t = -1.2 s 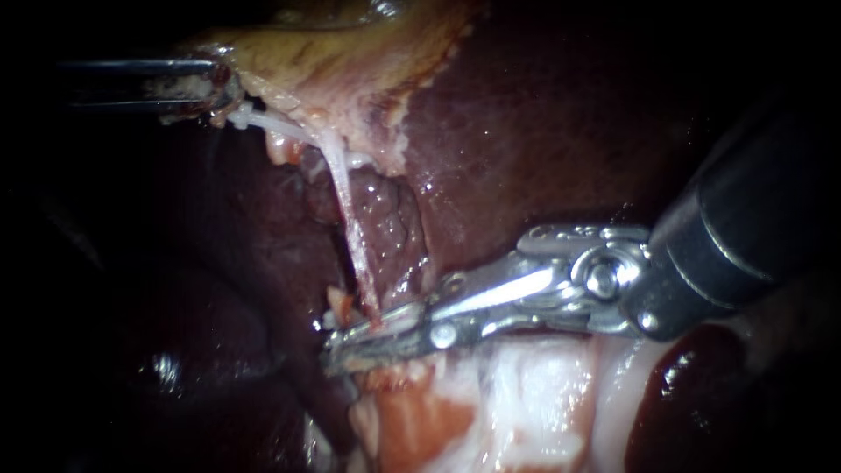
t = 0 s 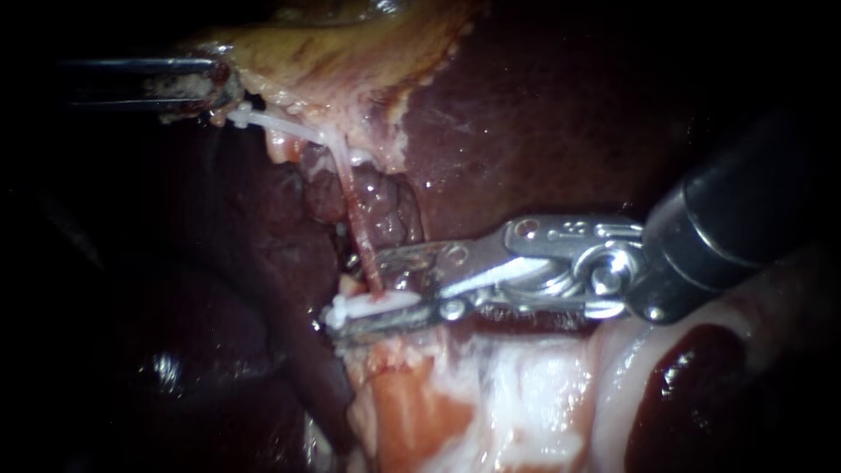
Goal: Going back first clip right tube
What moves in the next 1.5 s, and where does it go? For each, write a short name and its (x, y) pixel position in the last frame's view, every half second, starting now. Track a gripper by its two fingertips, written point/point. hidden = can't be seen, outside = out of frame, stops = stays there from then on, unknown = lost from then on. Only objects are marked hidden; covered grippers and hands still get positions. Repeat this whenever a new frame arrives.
right gripper: (350, 261)/(326, 332) (419, 247)/(405, 329) (475, 238)/(465, 323) (507, 233)/(498, 319)

